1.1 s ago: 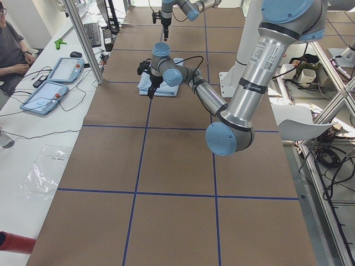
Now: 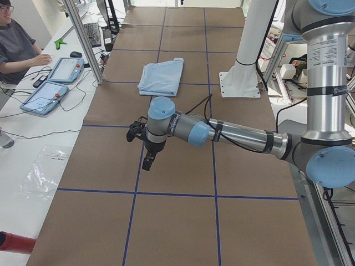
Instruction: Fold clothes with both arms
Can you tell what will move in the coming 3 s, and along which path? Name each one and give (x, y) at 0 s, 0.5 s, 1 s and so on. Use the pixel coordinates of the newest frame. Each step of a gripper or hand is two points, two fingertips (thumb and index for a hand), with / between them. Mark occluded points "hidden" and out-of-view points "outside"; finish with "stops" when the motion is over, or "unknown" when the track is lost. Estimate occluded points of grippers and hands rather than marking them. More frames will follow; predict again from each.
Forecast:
human hand on the left: (48, 55)/(52, 58) (53, 55)/(55, 58) (55, 56)/(57, 59) (55, 57)/(58, 60) (55, 57)/(58, 60) stops
robot's left gripper: (146, 168)/(154, 152) (161, 188)/(167, 169) (162, 192)/(168, 173) (165, 197)/(172, 178) stops

